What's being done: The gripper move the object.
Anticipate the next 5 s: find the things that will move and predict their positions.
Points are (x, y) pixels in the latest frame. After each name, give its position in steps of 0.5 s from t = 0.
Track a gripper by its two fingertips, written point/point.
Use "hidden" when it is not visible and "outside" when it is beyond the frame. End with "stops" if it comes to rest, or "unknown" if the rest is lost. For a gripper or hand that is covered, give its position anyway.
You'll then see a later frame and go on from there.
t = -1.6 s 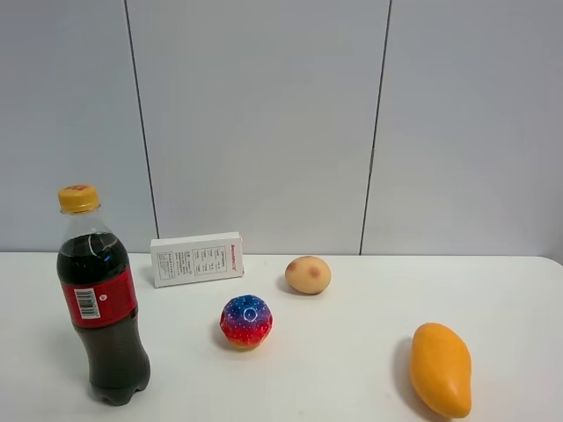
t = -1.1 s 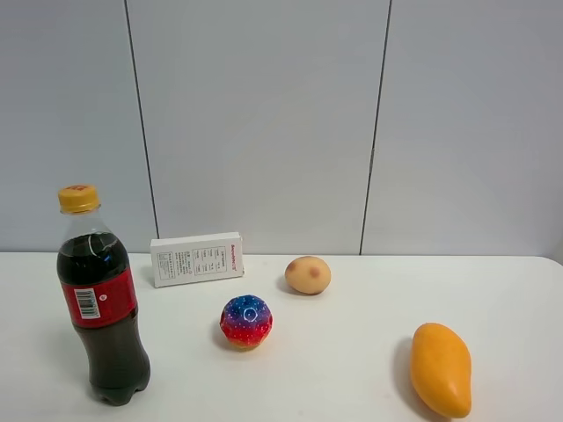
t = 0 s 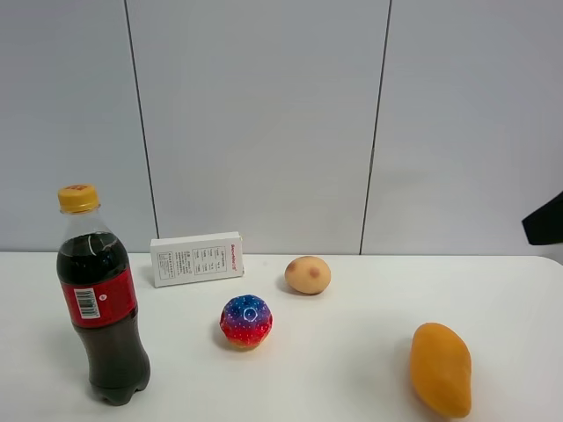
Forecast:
tan potato with brown spots: (308, 275) (308, 275) (308, 275) (308, 275) (308, 275) (309, 275) (311, 275) (312, 274) (317, 252) (324, 221) (305, 222)
black robot gripper: (527, 239)/(558, 237) (444, 246)/(472, 244) (361, 254)/(387, 251) (323, 272)/(344, 271) (306, 280)/(323, 280) (300, 276)/(314, 276) (306, 274)/(316, 273) (311, 272)/(319, 270) (317, 250)/(324, 247) (322, 217)/(333, 213) (301, 217)/(318, 211)

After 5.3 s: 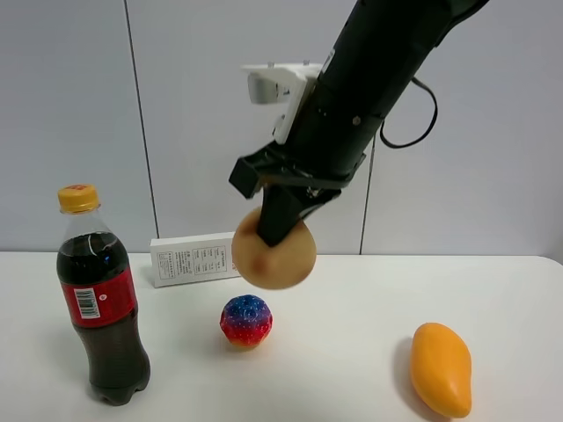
tan potato with brown spots: (274, 248) (297, 337) (305, 370) (307, 375) (309, 381) (312, 387) (314, 389) stops
black robot gripper: (268, 244)/(287, 236) (290, 333)/(305, 323) (297, 366)/(310, 354) (289, 372)/(308, 356) (282, 378)/(306, 358) (274, 383)/(304, 360) (265, 332)/(300, 308) (286, 193)/(340, 168) (380, 123)/(445, 100) (492, 120)/(550, 98) outside

